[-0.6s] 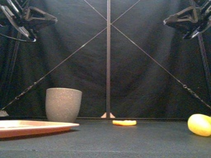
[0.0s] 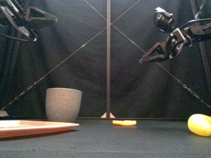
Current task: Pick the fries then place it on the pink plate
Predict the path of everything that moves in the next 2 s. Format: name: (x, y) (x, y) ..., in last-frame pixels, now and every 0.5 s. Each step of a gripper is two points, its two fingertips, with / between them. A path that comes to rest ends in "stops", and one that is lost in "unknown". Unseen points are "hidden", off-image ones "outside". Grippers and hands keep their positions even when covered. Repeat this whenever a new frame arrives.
left gripper: (57, 19)/(55, 21) (57, 19)/(56, 21) (57, 21)/(56, 23) (57, 23)/(55, 25) (56, 26)/(55, 28)
right gripper: (140, 61)/(141, 62) (123, 62)/(125, 70) (128, 96)/(126, 95) (126, 113)/(123, 112) (124, 116)/(117, 115)

